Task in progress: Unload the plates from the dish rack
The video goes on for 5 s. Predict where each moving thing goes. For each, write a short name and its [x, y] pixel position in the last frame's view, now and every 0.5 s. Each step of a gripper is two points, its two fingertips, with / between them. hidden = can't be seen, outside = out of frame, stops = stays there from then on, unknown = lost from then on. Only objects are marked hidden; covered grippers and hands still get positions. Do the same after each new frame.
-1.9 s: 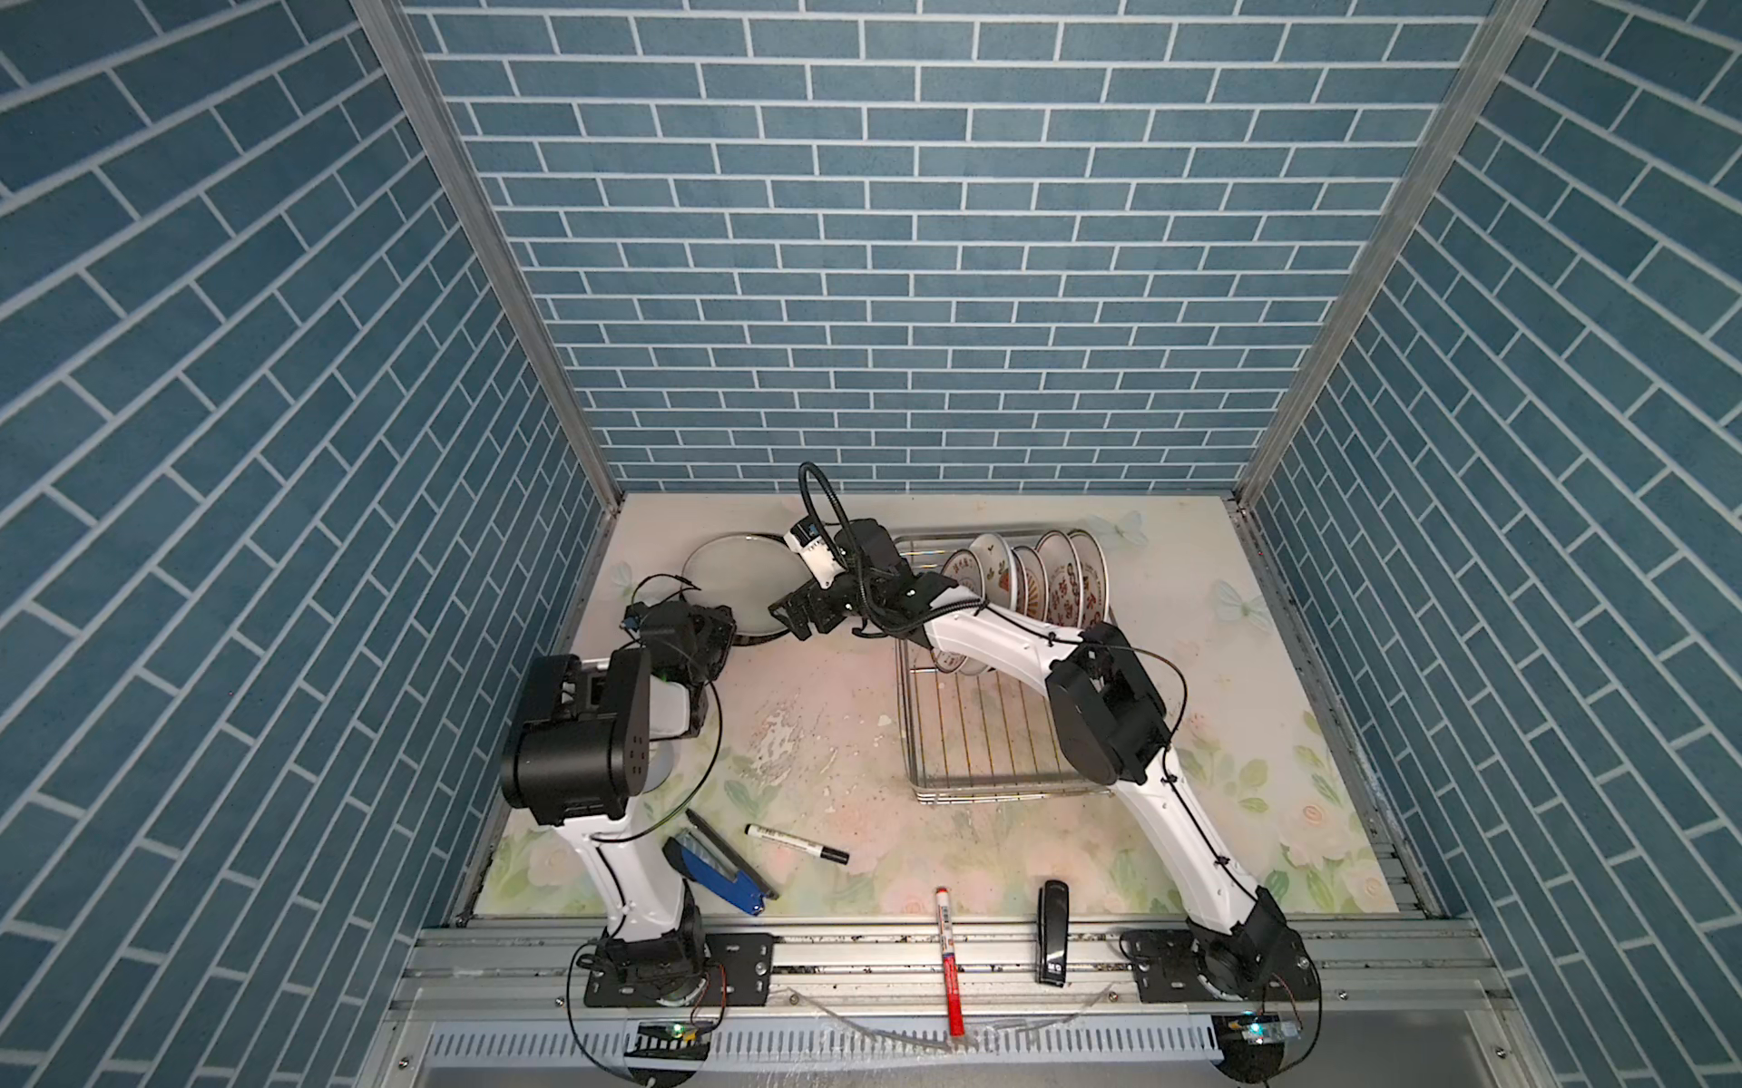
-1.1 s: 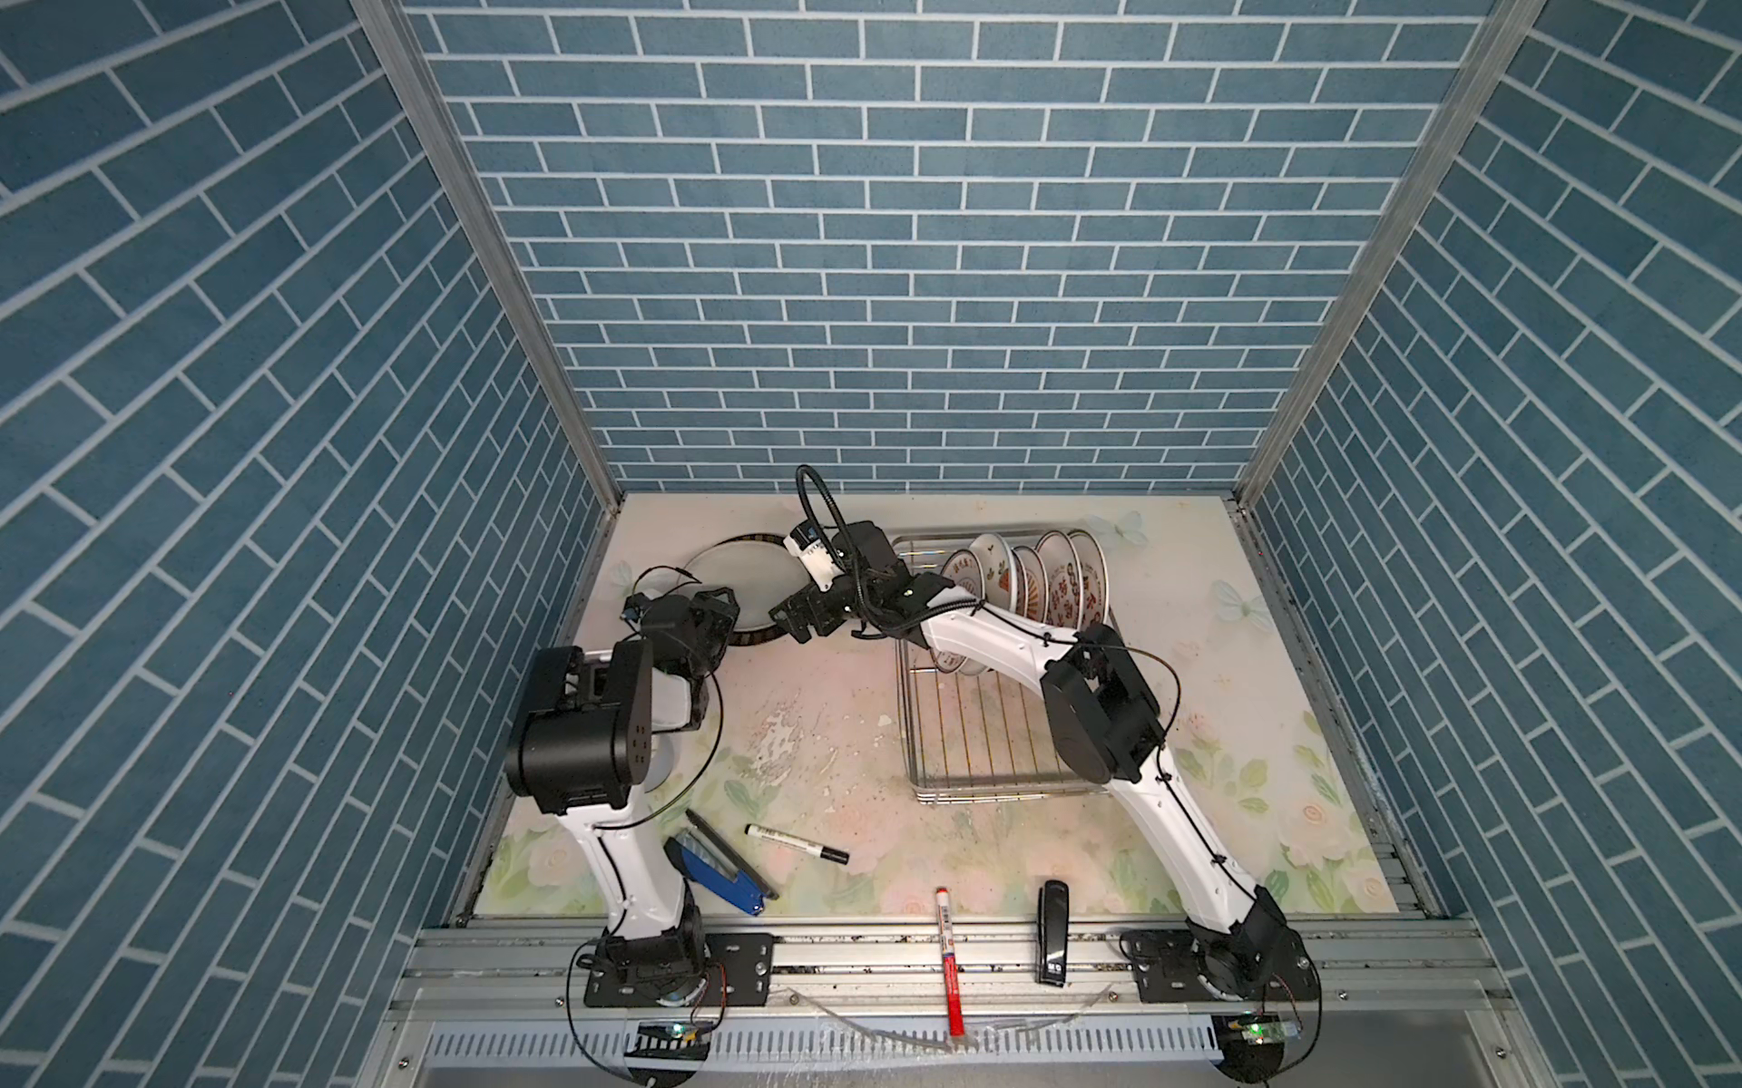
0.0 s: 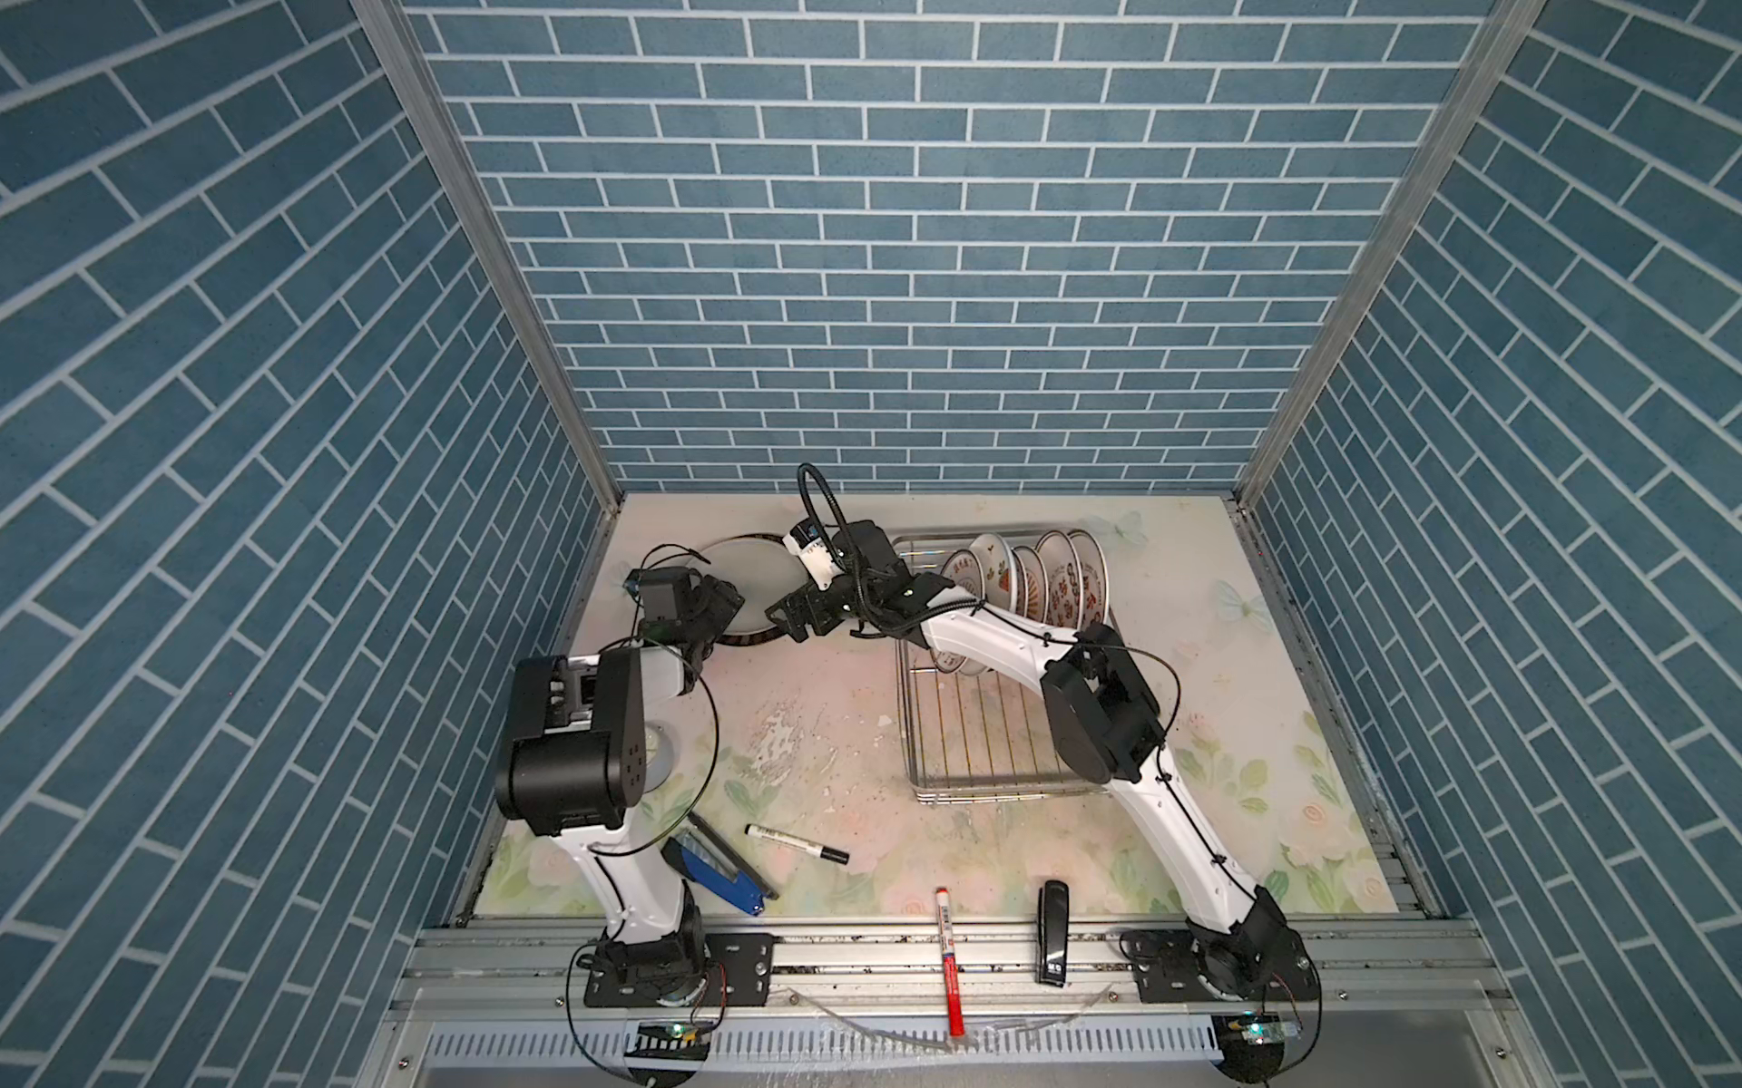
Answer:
robot's left gripper: [705, 622]/[731, 585] [701, 620]/[728, 584] [697, 622]/[724, 587] [689, 614]/[719, 578] [679, 602]/[719, 557] [732, 587]/[777, 569] [810, 615]/[847, 615] [878, 636]/[927, 641] [915, 645]/[967, 650] [924, 629]/[978, 632] [915, 646]/[967, 649]
robot's right gripper: [766, 614]/[808, 584] [768, 619]/[810, 590] [768, 618]/[809, 589] [768, 619]/[809, 589] [770, 630]/[815, 593] [857, 614]/[917, 583] [963, 622]/[1032, 595] [1000, 615]/[1046, 608] [999, 595]/[1029, 592] [997, 589]/[1018, 587] [1000, 591]/[1014, 590]

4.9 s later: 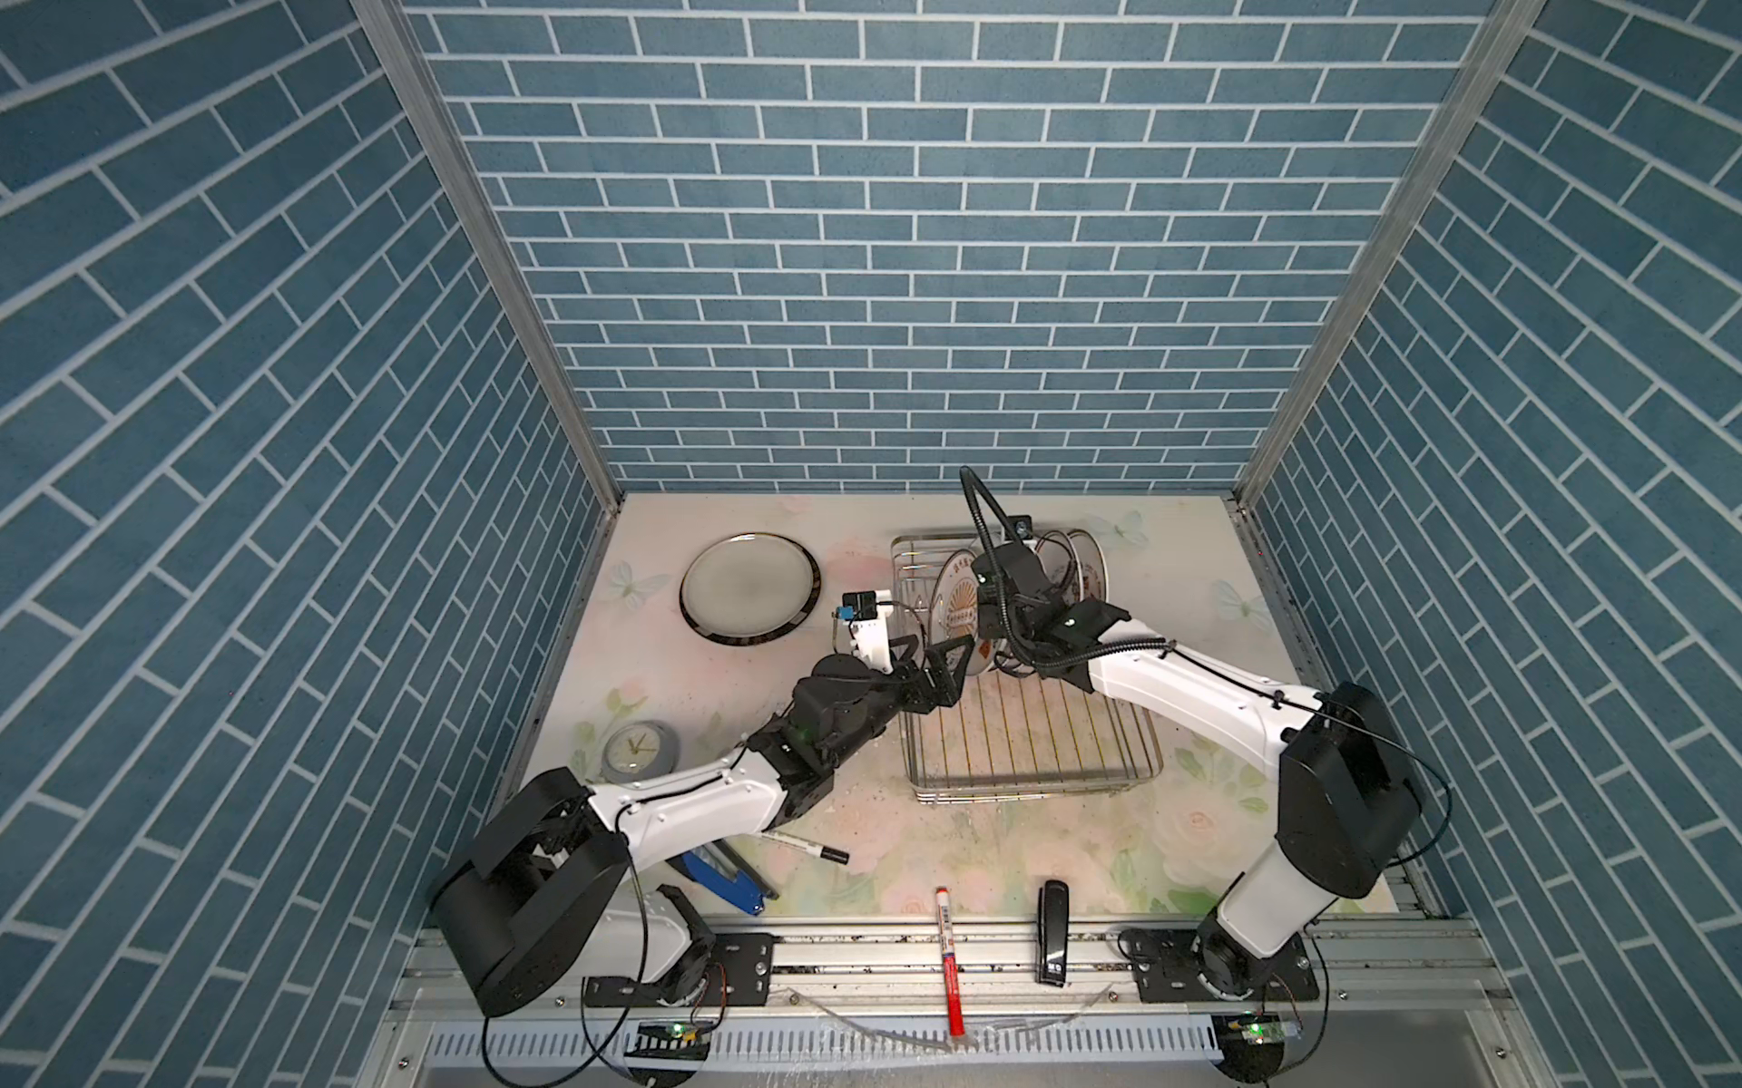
white plate with watermelon pattern: [991, 593] [991, 593] [991, 593] [998, 587] [1008, 578] [1017, 569] [1021, 600] [1001, 628] [979, 644] [965, 643] [957, 635]
robot's left gripper: [919, 639]/[972, 641] [908, 648]/[961, 650] [905, 652]/[958, 654] [900, 648]/[952, 650] [904, 647]/[956, 651] [916, 647]/[966, 655] [928, 646]/[973, 663] [922, 646]/[964, 662] [923, 646]/[953, 658] [918, 656]/[930, 658] [917, 657]/[927, 658]
robot's right gripper: [1000, 591]/[1016, 590] [1000, 583]/[1009, 583] [997, 581]/[1006, 581] [999, 571]/[1008, 570] [1022, 552]/[1032, 550] [1048, 559]/[1059, 558] [1062, 587]/[1072, 585] [1048, 607]/[1056, 604] [1027, 621]/[1033, 618] [1017, 615]/[1022, 613] [1009, 608]/[1014, 607]

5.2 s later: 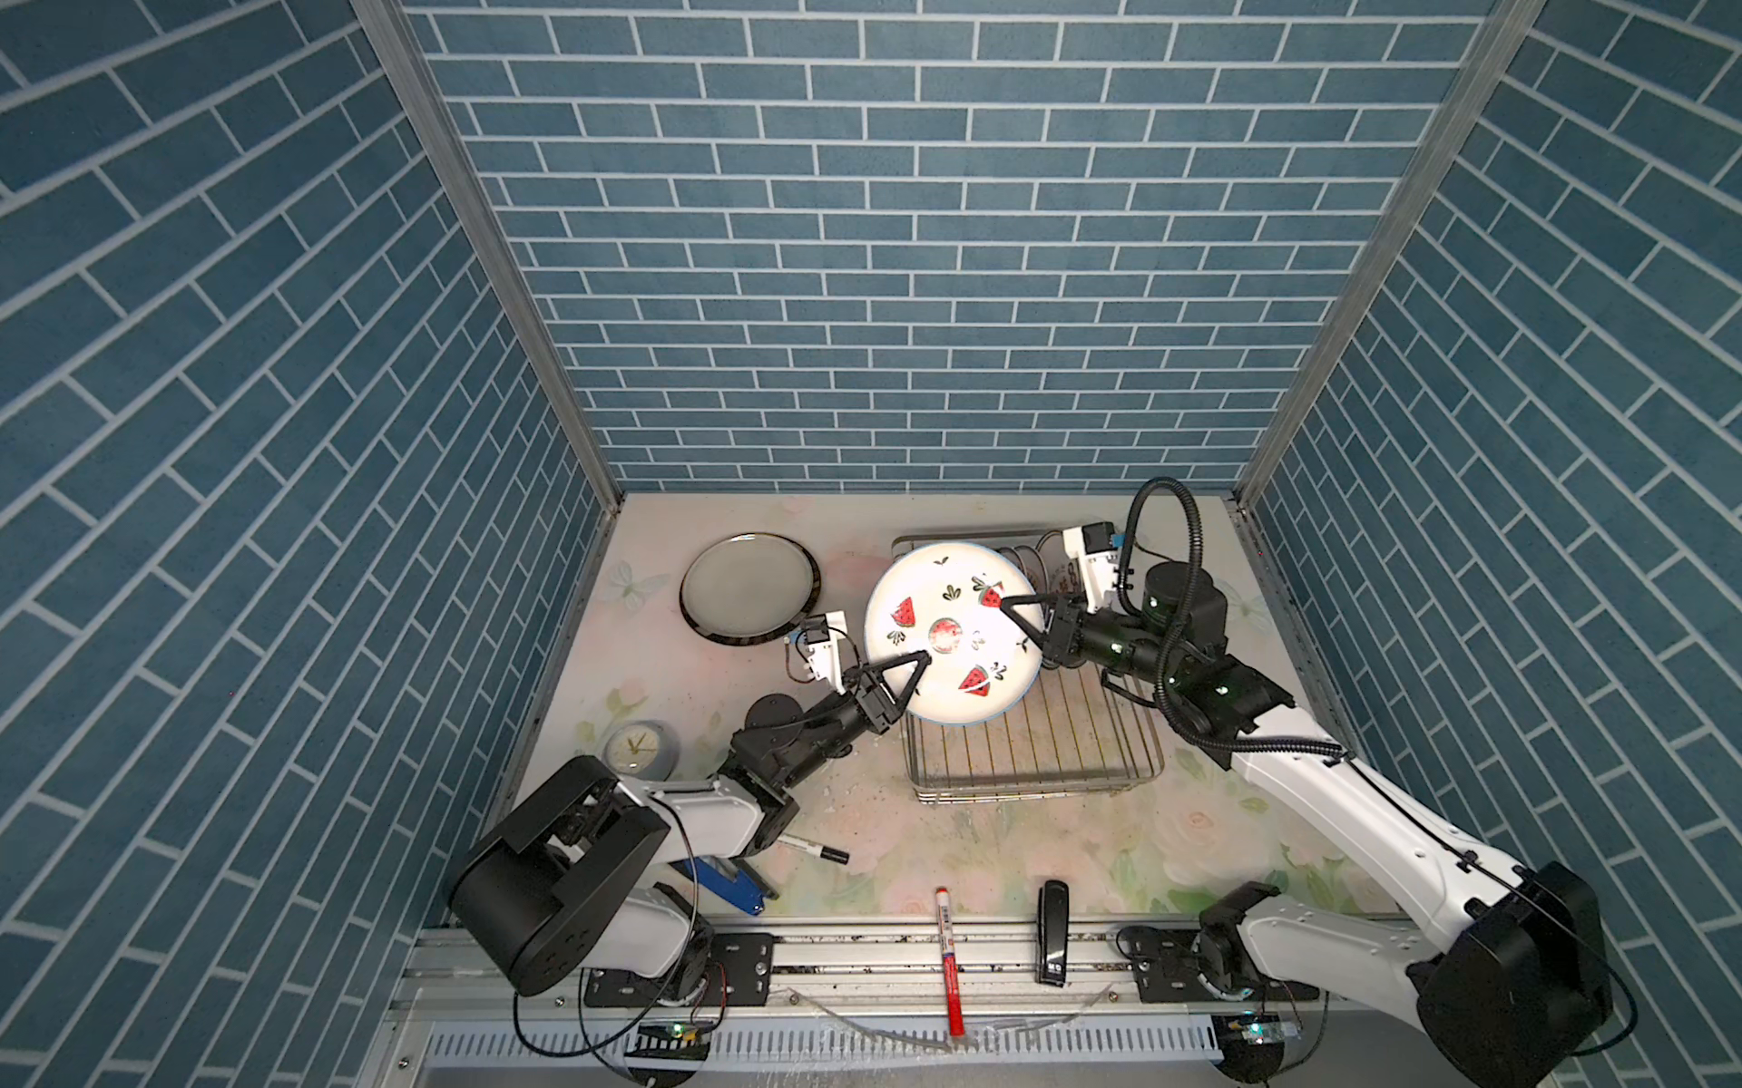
white plate with watermelon pattern: [953, 631] [953, 628] [958, 623] [977, 620] [991, 612] [974, 607] [953, 598] [889, 579] [834, 577] [789, 578] [762, 582]
robot's left gripper: [919, 657]/[928, 658] [919, 652]/[925, 652] [926, 647]/[930, 646] [942, 636]/[945, 635] [951, 625]/[954, 623] [936, 620]/[939, 617] [914, 616]/[917, 613] [854, 595]/[856, 592] [798, 600]/[801, 595] [764, 598]/[766, 592] [729, 600]/[731, 593]
robot's right gripper: [1004, 602]/[1008, 601] [1003, 599]/[1007, 599] [1008, 596]/[1013, 596] [1014, 602]/[1029, 603] [1001, 611]/[1042, 607] [1001, 614]/[1043, 609] [1019, 608]/[1064, 602] [997, 617]/[1038, 604] [935, 623]/[971, 593] [870, 606]/[912, 570] [810, 616]/[853, 576]

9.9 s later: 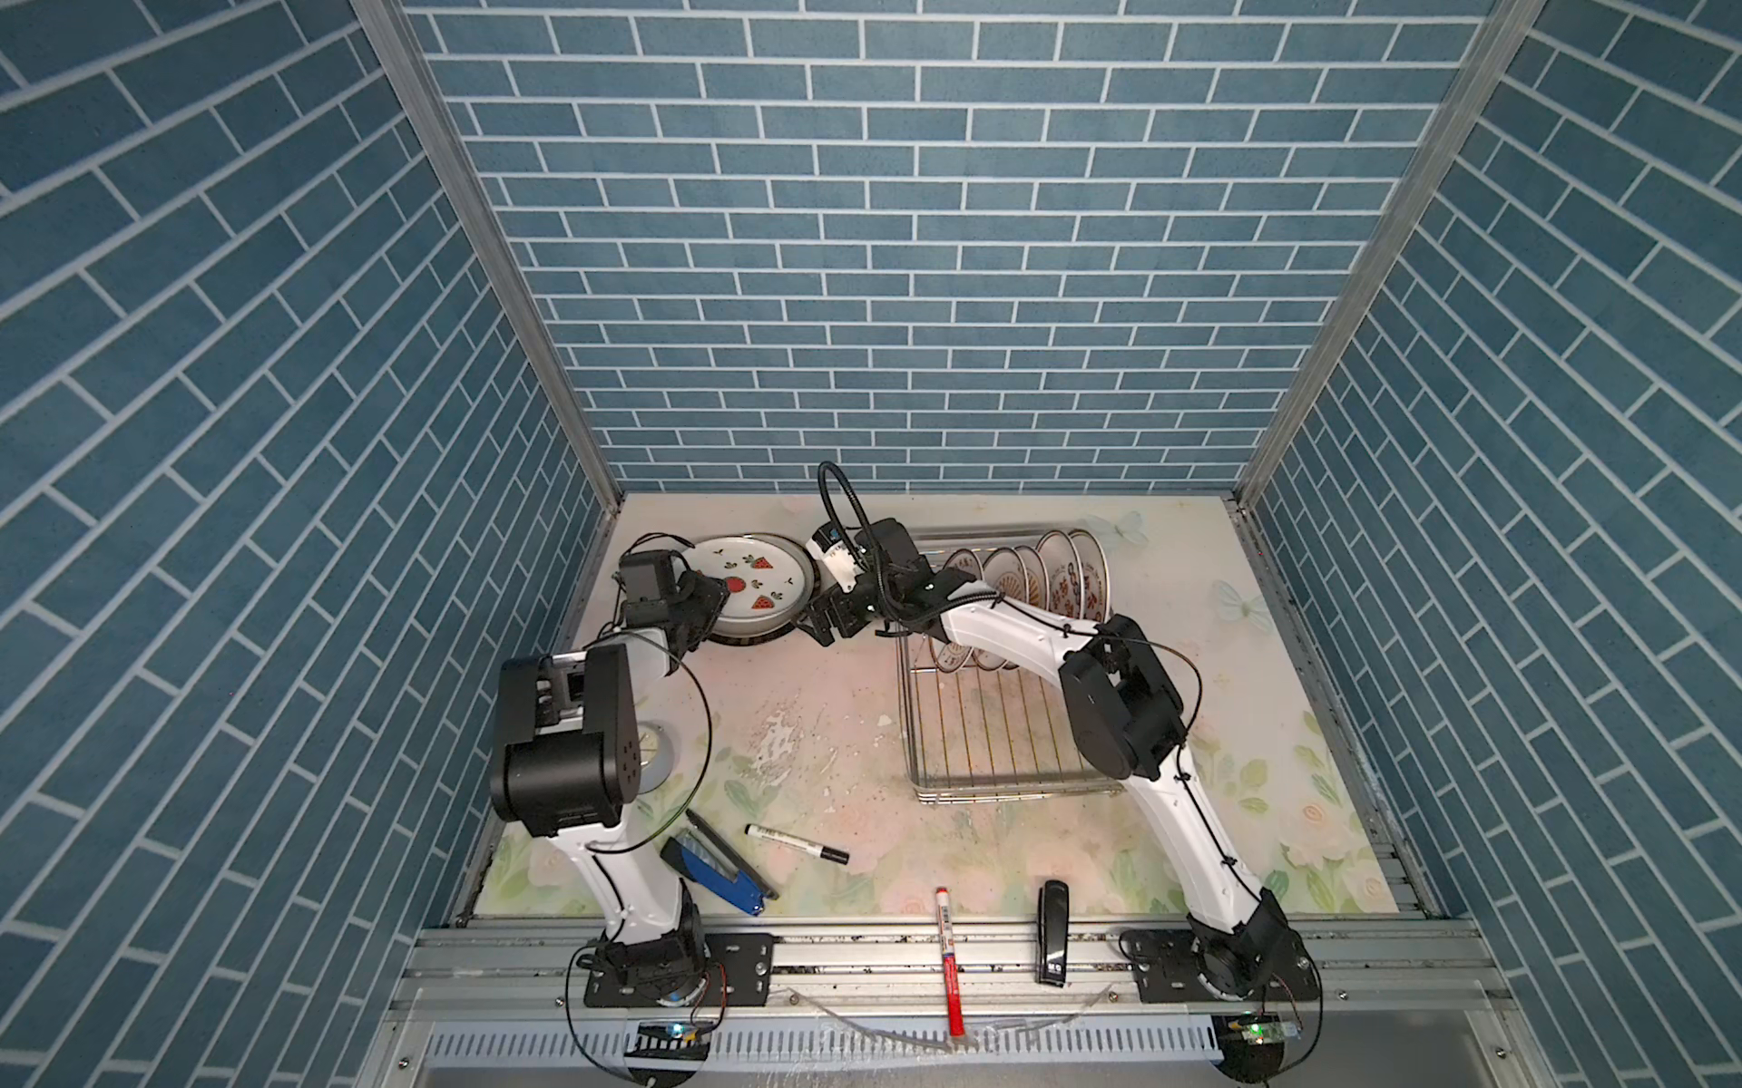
robot's left gripper: [712, 602]/[724, 580] [707, 606]/[723, 582] [698, 611]/[716, 588] [697, 609]/[722, 581] [696, 607]/[723, 579] [697, 607]/[722, 582] [689, 610]/[719, 582] stops

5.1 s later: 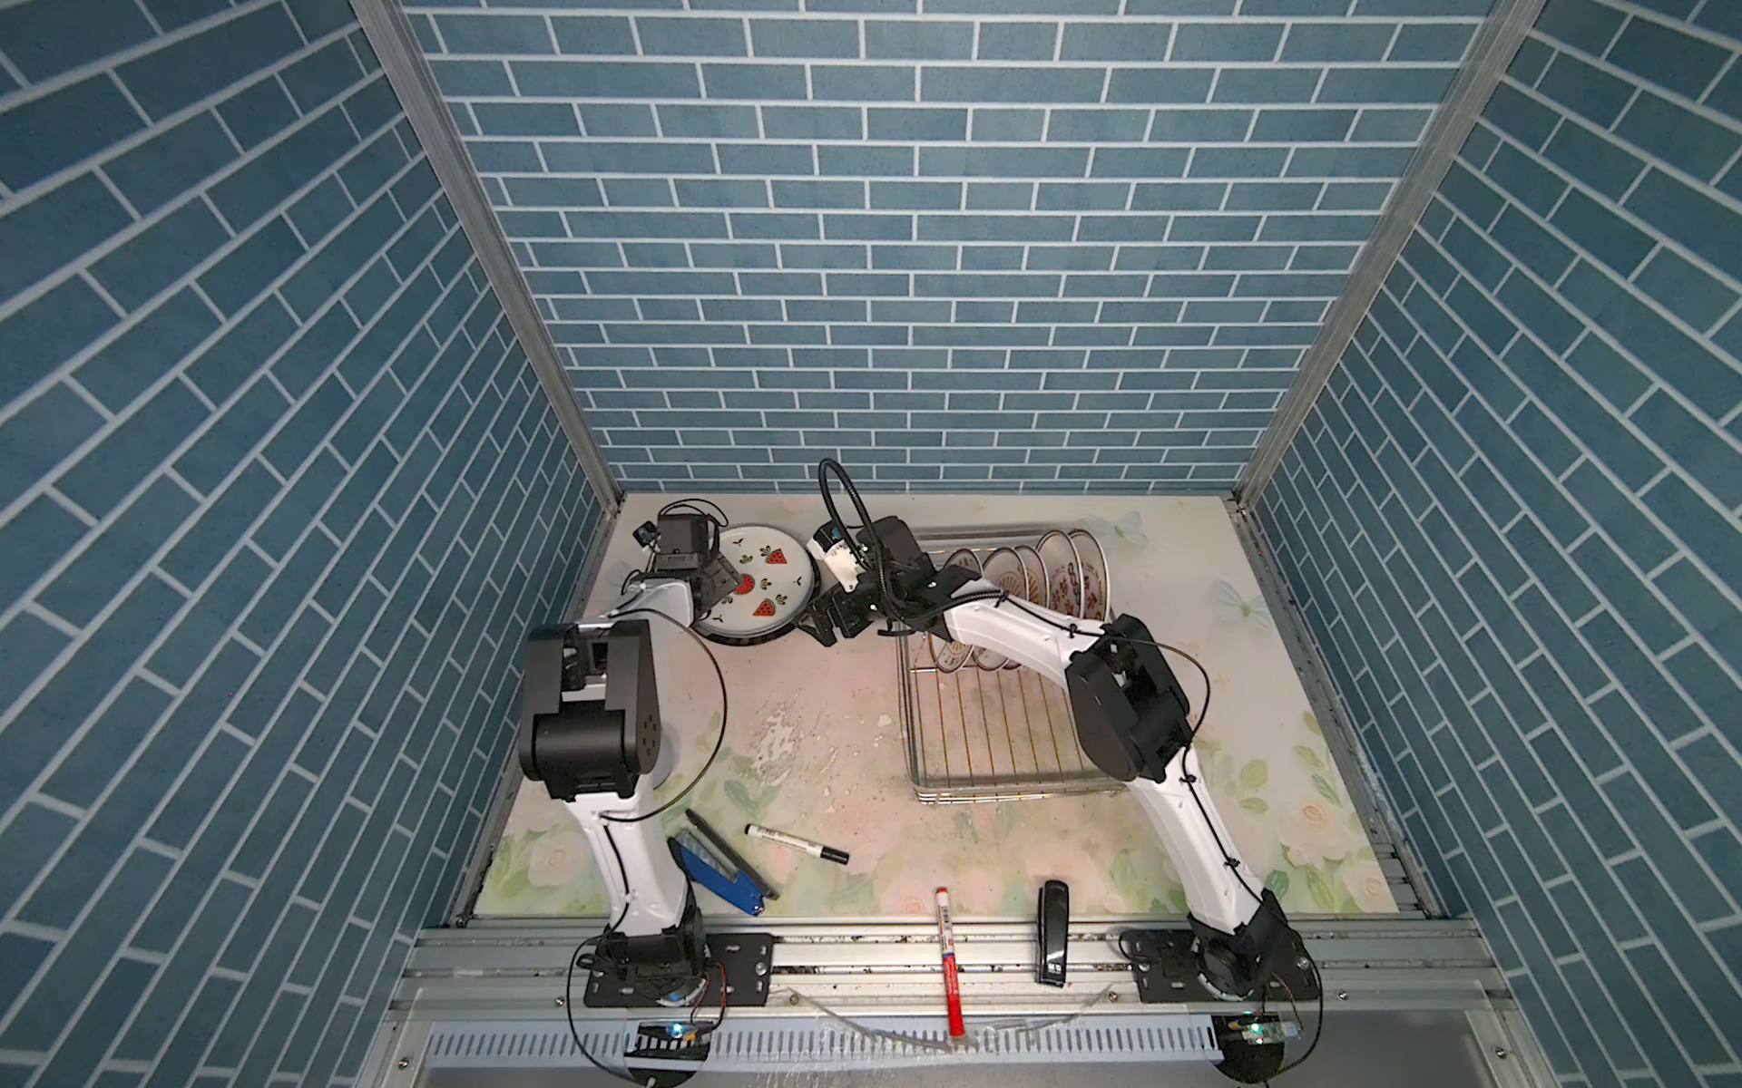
robot's left gripper: [684, 602]/[722, 572] [684, 601]/[722, 570] [693, 594]/[748, 556] [768, 598]/[821, 581] [863, 620]/[909, 628] [925, 653]/[973, 671] [954, 655]/[1002, 669] [956, 649]/[1004, 663] [953, 647]/[1002, 660] [929, 646]/[983, 659] [906, 655]/[962, 666]
robot's right gripper: [794, 623]/[836, 591] [792, 623]/[834, 591] [804, 628]/[850, 584] [896, 630]/[955, 586] [984, 640]/[1053, 606] [1062, 597]/[1124, 591] [1066, 572]/[1098, 569] [1069, 575]/[1095, 573] [1070, 572]/[1086, 571] stops

